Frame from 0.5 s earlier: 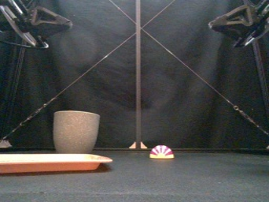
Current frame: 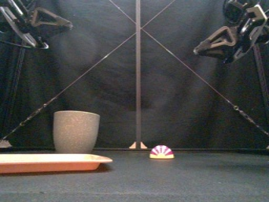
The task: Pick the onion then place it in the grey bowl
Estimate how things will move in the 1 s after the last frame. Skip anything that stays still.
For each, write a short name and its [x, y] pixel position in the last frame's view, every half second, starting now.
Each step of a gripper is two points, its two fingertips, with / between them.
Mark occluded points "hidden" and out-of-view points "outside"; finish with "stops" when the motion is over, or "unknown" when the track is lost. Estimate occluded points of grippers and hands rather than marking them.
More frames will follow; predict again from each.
left gripper: [71, 25]/[72, 27] [72, 26]/[72, 28] [71, 30]/[71, 32]
right gripper: [195, 50]/[195, 52] [172, 99]/[173, 108] [159, 141]/[162, 142]

